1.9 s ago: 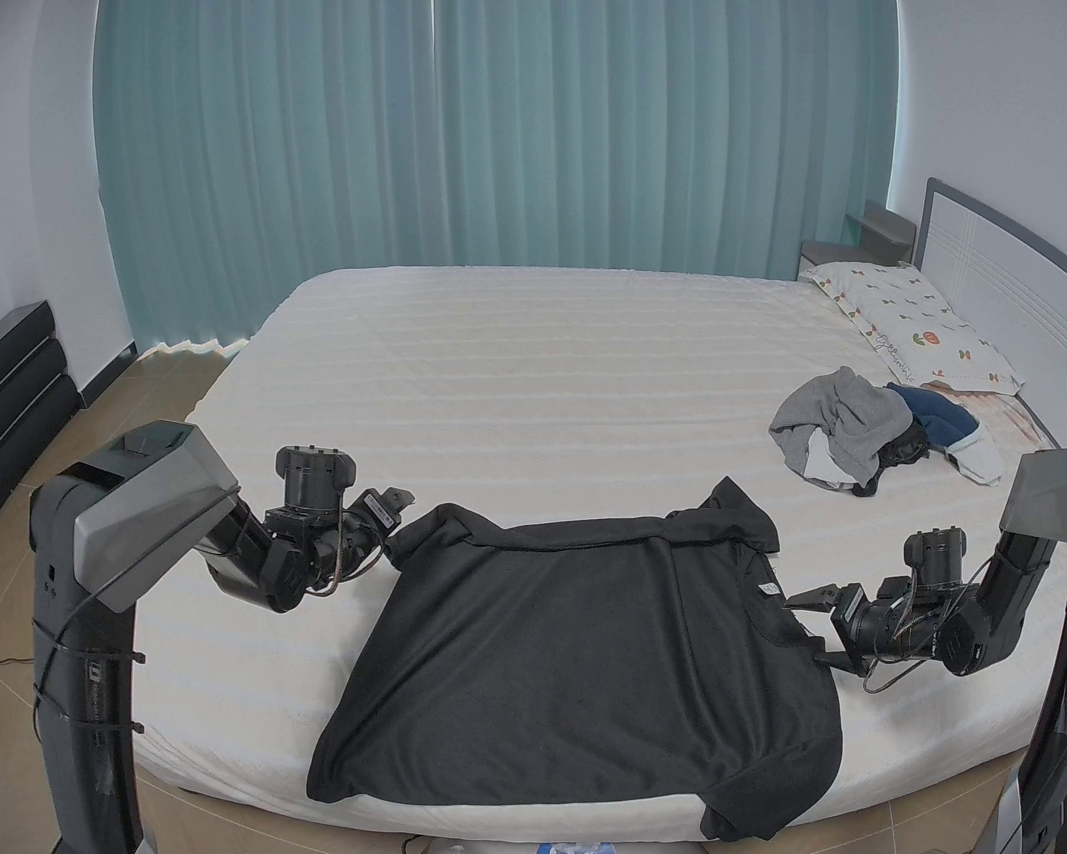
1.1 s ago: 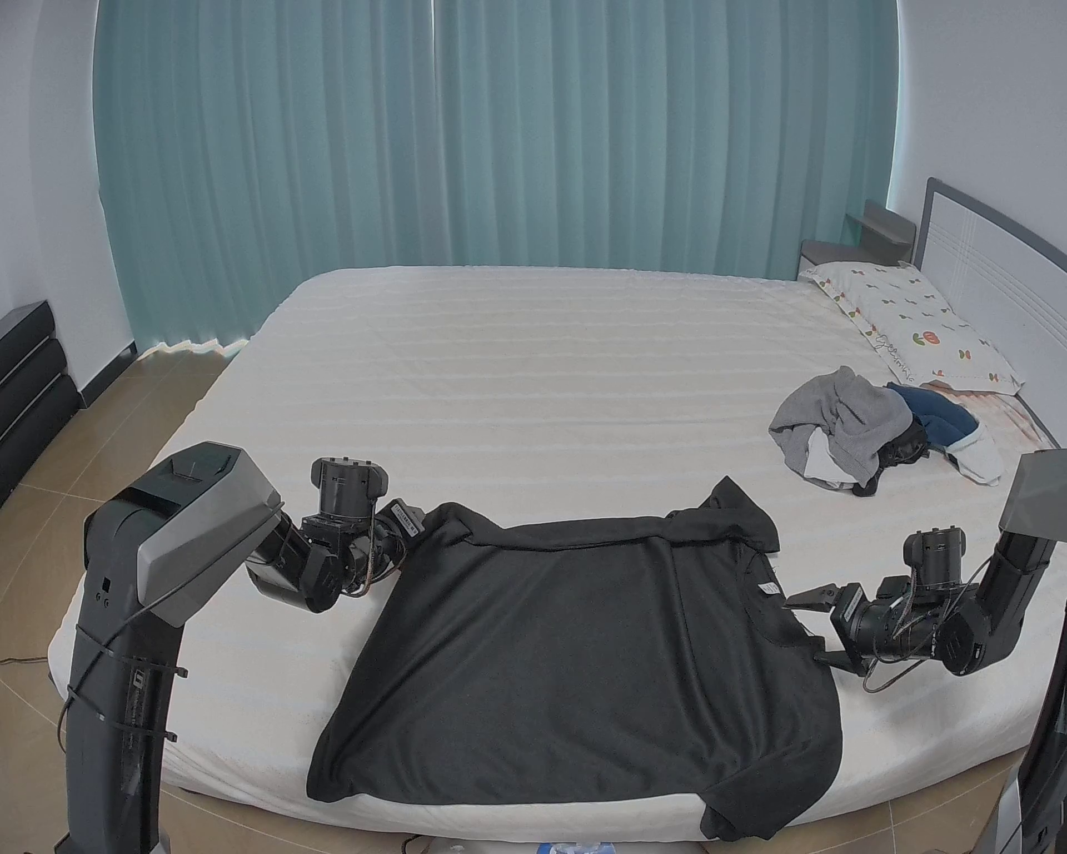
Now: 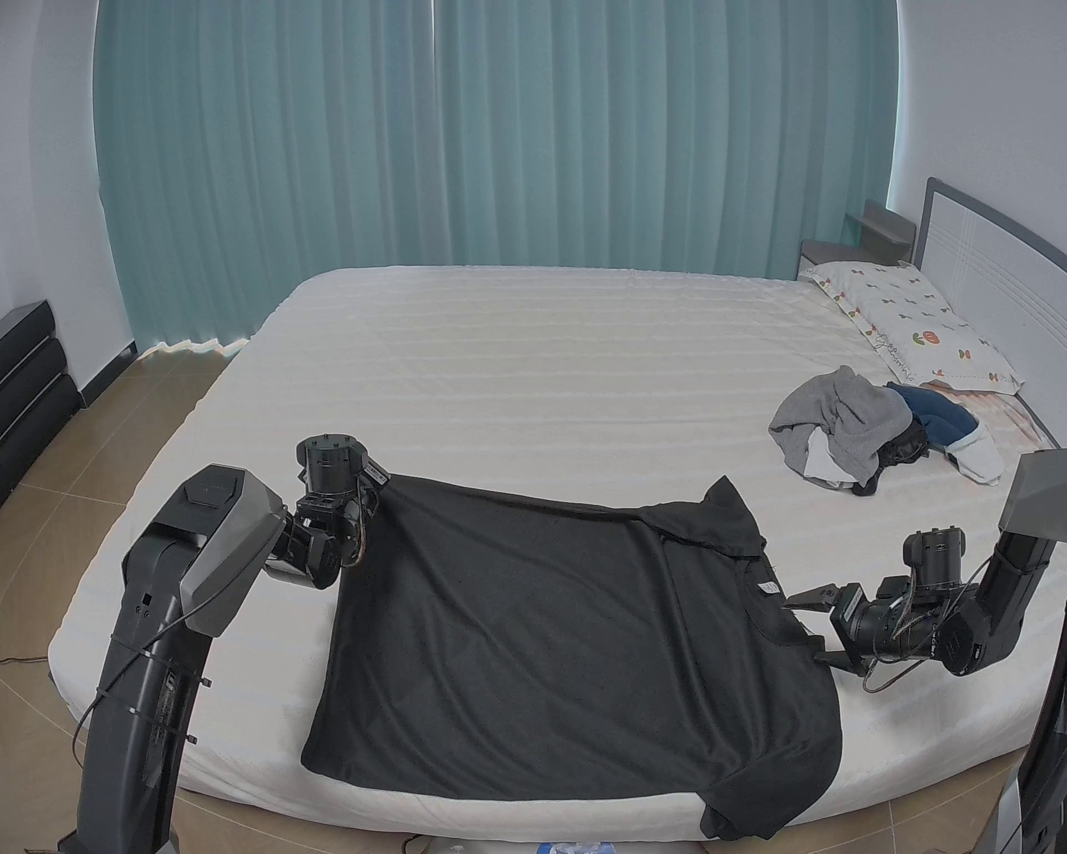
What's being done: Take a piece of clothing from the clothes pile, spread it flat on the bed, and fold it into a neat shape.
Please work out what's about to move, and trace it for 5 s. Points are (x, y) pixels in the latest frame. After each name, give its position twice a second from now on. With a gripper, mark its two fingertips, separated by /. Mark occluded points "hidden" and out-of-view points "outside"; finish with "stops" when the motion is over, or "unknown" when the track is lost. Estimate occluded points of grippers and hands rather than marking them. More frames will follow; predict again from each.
robot's left gripper: (357, 477)/(359, 475) (350, 483)/(352, 480) (338, 489)/(340, 486) (330, 492)/(332, 490) (324, 485)/(327, 482) (311, 517)/(343, 466) (306, 512)/(338, 455) (321, 585)/(349, 520) (332, 598)/(358, 533) stops
robot's right gripper: (790, 597)/(819, 648) (790, 597)/(819, 648) (790, 598)/(819, 648) (790, 598)/(819, 648) (790, 598)/(819, 649) (792, 590)/(821, 641) (750, 515)/(786, 568) (697, 499)/(739, 546) (677, 512)/(721, 553) (702, 517)/(705, 520) (696, 415)/(699, 418)

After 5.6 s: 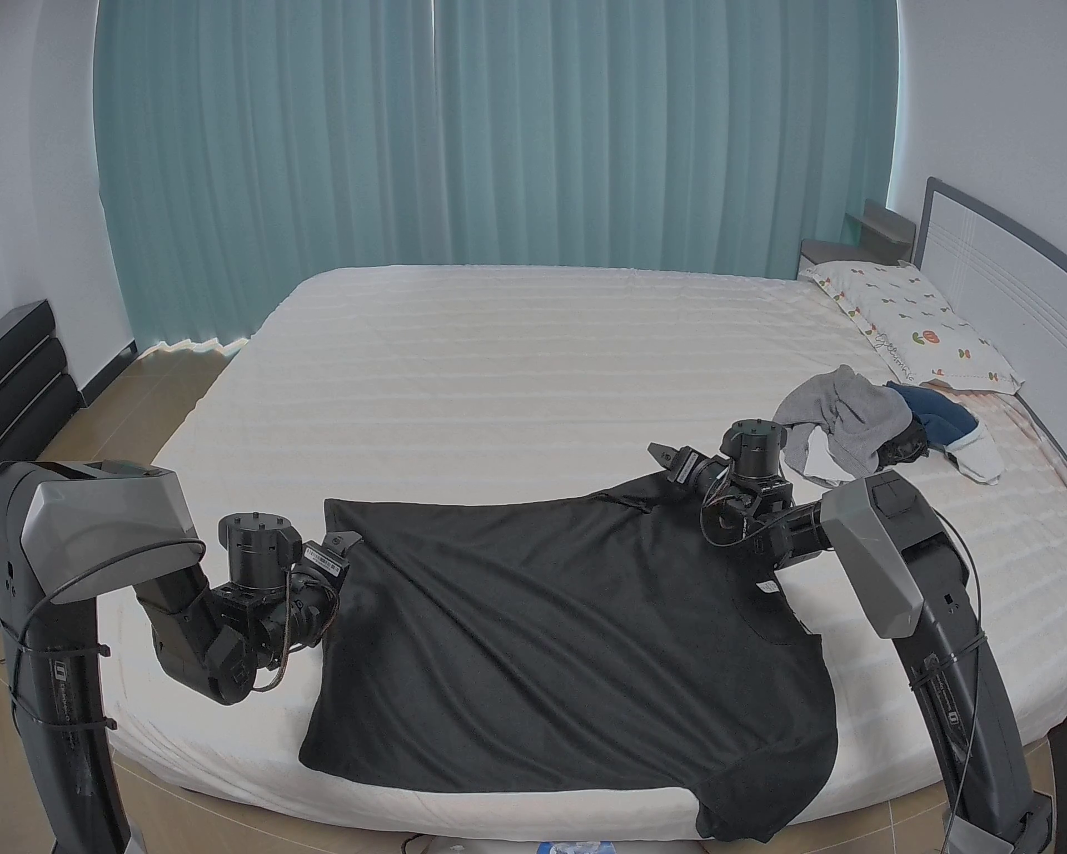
black T-shirt: (568, 647) (568, 647) (568, 647) (570, 645) (571, 643) (575, 639) (578, 638) (582, 634) (582, 634) (581, 630) (580, 623)
robot's left gripper: (331, 605)/(357, 541) (331, 603)/(357, 538) (307, 569)/(328, 504) (301, 513)/(328, 453) (312, 524)/(348, 474) (314, 536)/(350, 488) (316, 537)/(352, 488) (316, 538)/(352, 490) (314, 542)/(349, 492) (312, 543)/(346, 489) (309, 638)/(346, 578)
robot's right gripper: (667, 435)/(712, 462) (717, 438)/(758, 469) (719, 474)/(759, 506) (736, 502)/(739, 503) (755, 475)/(757, 477) (779, 468)/(781, 470) (781, 468)/(783, 470) (789, 472)/(791, 474) (765, 469)/(801, 499) (780, 515)/(818, 550) (809, 605)/(847, 641)

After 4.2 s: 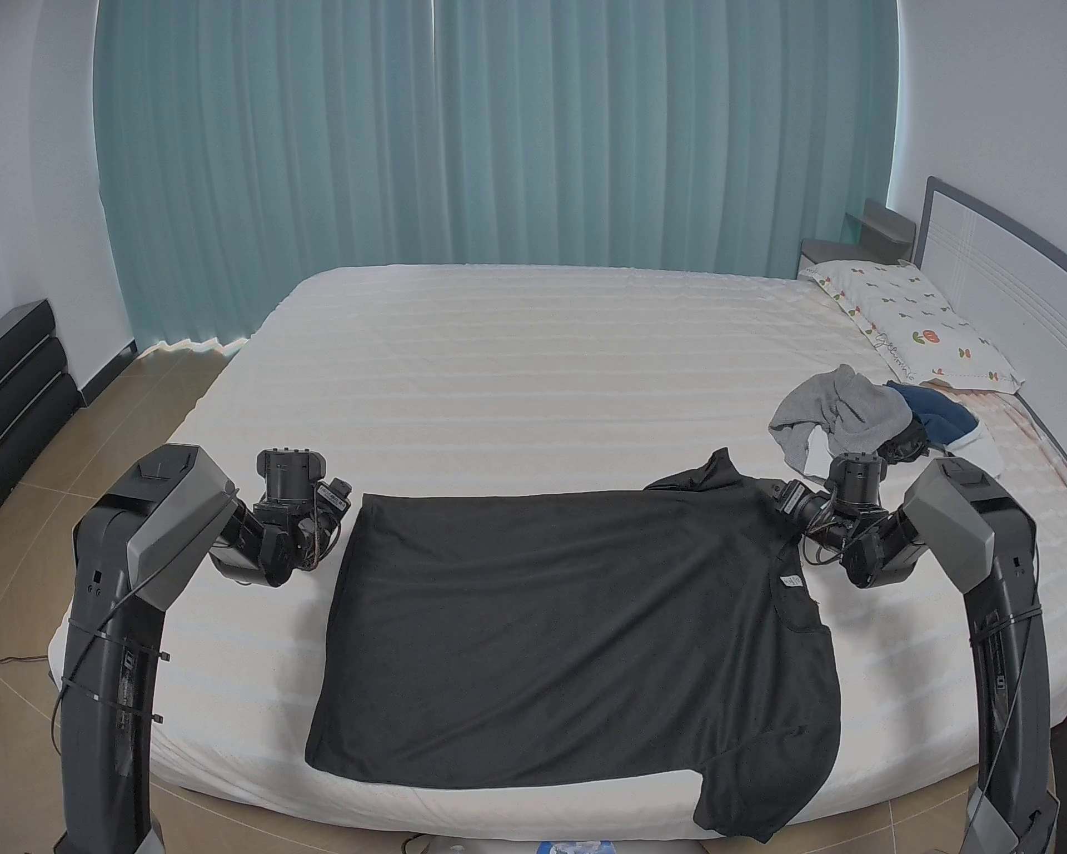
black T-shirt: (582, 634) (581, 627) (580, 621) (583, 593) (585, 577) stops
robot's left gripper: (314, 542)/(347, 490) (309, 577)/(346, 521) (309, 659)/(347, 598) (310, 681)/(358, 631) (312, 687)/(368, 650) (333, 681)/(368, 663) (332, 684)/(335, 682) (330, 688)/(334, 686) (330, 686)/(333, 684) (323, 689)/(327, 687) (311, 695)/(315, 694)
robot's right gripper: (767, 482)/(805, 513) (794, 546)/(832, 582) (817, 628)/(854, 661) (815, 645)/(851, 677) (803, 648)/(840, 678) (802, 650)/(839, 679) (801, 653)/(839, 682) (793, 636)/(832, 661) (792, 655)/(821, 672) (823, 666)/(825, 668) (838, 673)/(840, 674)

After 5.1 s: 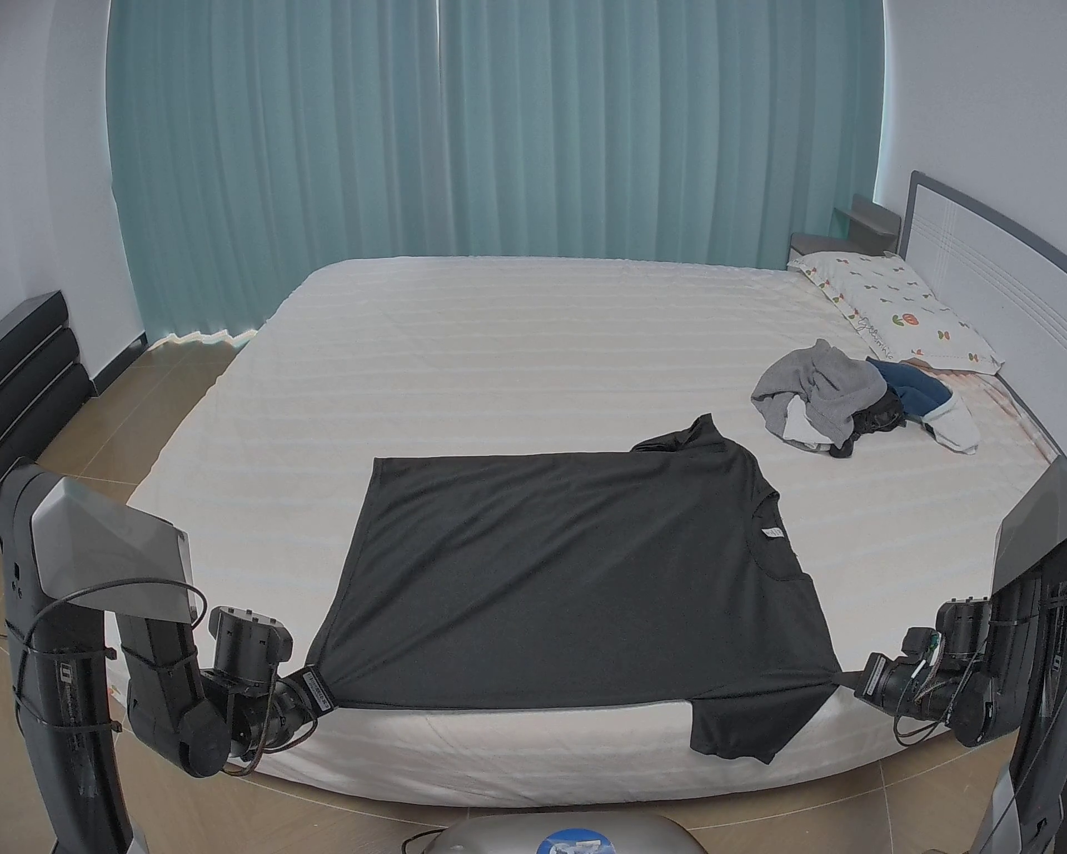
black T-shirt: (584, 582) (584, 579) (584, 580) (582, 588) (580, 599) (578, 610) (577, 604) (577, 587) (577, 570) stops
robot's left gripper: (311, 694)/(315, 692) (312, 685)/(315, 683) (306, 688)/(310, 686) (298, 701)/(302, 700) (292, 720)/(296, 719) (281, 735)/(286, 735) (289, 675)/(293, 674) (297, 622)/(300, 620) (302, 614)/(306, 612) (291, 604)/(295, 601) (299, 576)/(303, 573)
robot's right gripper: (839, 671)/(841, 672) (844, 662)/(846, 663) (849, 662)/(850, 664) (853, 679)/(855, 679) (857, 694)/(859, 694) (860, 710)/(863, 710) (871, 657)/(873, 657) (859, 609)/(861, 610) (855, 579)/(857, 580) (865, 584)/(867, 585) (859, 567)/(861, 567)

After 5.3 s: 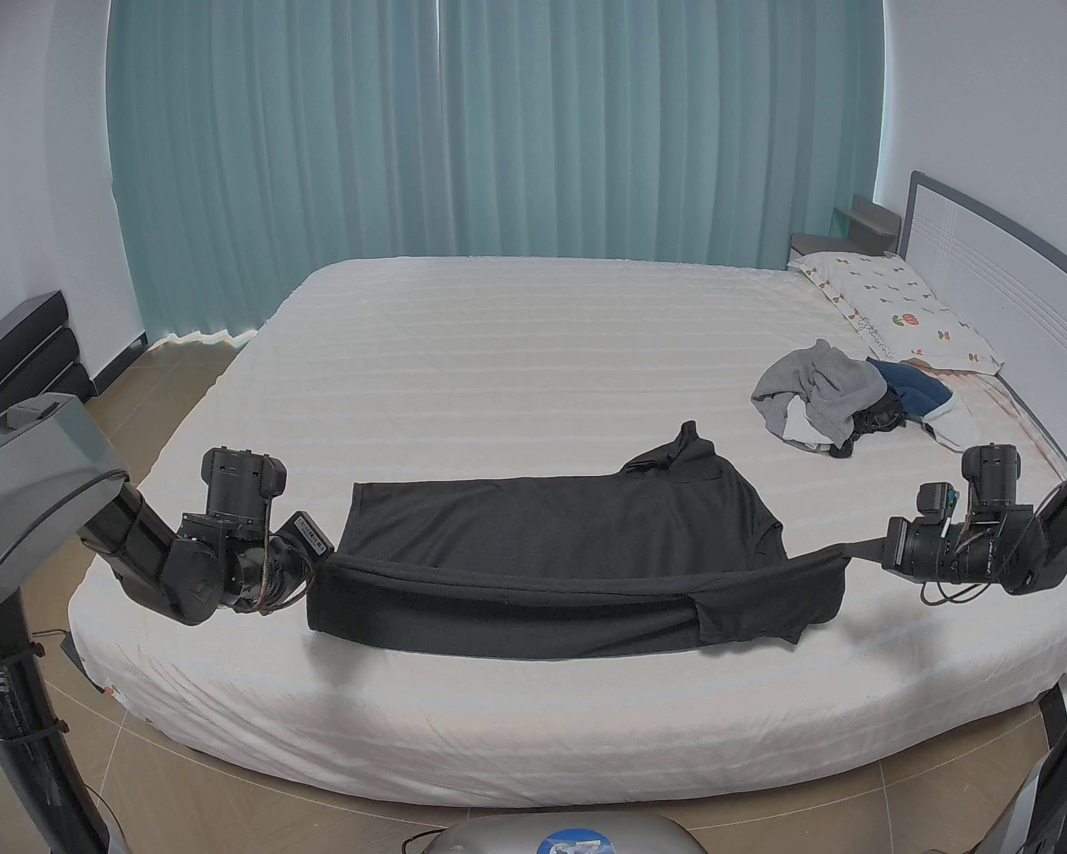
black T-shirt: (577, 560) (575, 559) (574, 555) (574, 555) (574, 555) (574, 555) (574, 555) (574, 555) (575, 582) (577, 614) (577, 624)
robot's left gripper: (314, 562)/(318, 559) (330, 555)/(333, 552) (316, 557)/(319, 554) (337, 551)/(339, 548) (344, 556)/(347, 552) (325, 584)/(366, 531) (299, 591)/(337, 530) (310, 624)/(343, 554) (313, 622)/(344, 550) (323, 644)/(366, 582) (337, 660)/(390, 607)
robot's right gripper: (846, 540)/(848, 541) (819, 531)/(821, 532) (825, 529)/(828, 531) (805, 533)/(807, 534) (786, 536)/(788, 537) (766, 521)/(802, 545) (775, 525)/(810, 574) (778, 538)/(805, 595) (773, 551)/(802, 607) stops

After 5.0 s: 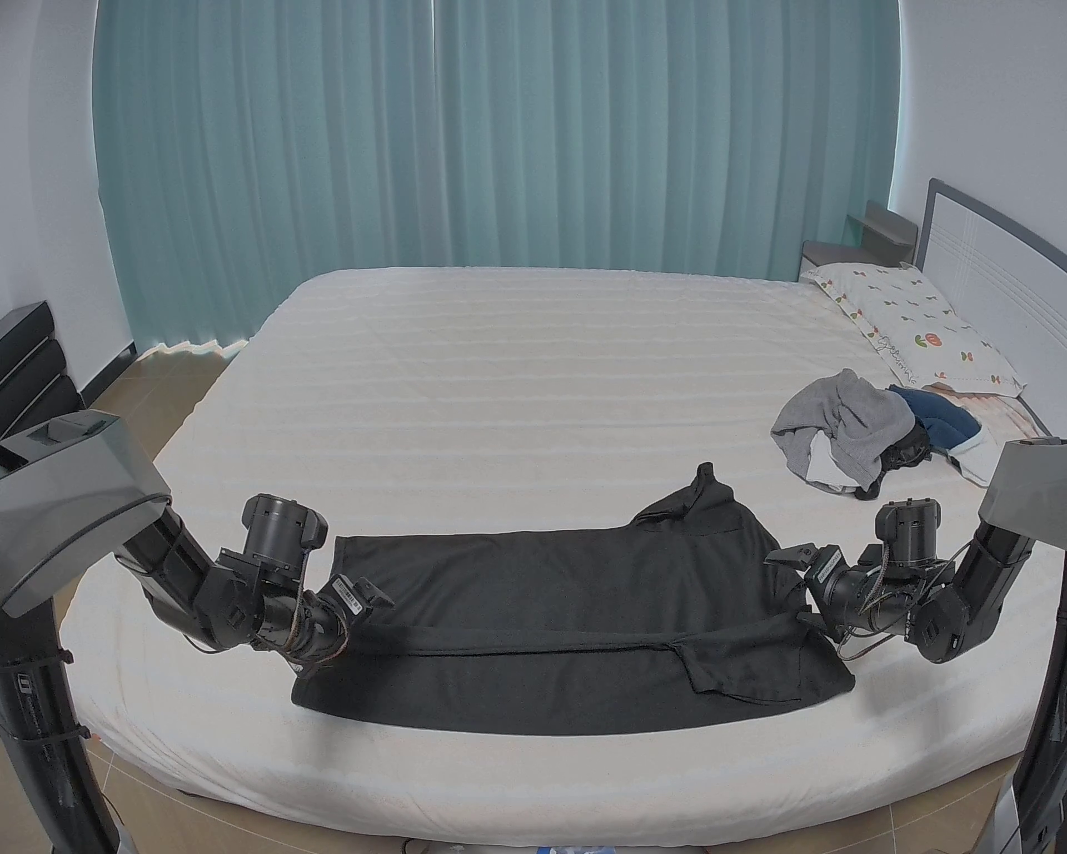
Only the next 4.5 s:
robot's left gripper: (337, 660)/(390, 607) (336, 627)/(378, 566) (307, 587)/(332, 520) (294, 609)/(319, 541) (294, 610)/(320, 543) (294, 610)/(320, 542) (294, 610)/(320, 542) (294, 610)/(320, 542) (296, 621)/(326, 555) (311, 626)/(344, 560)
robot's right gripper: (772, 552)/(801, 608) (772, 552)/(801, 607) (767, 561)/(797, 616) (754, 599)/(793, 647) (762, 630)/(810, 661) (755, 651)/(803, 677) (793, 670)/(796, 671) (808, 669)/(811, 670) (788, 638)/(837, 660) (801, 579)/(839, 620)

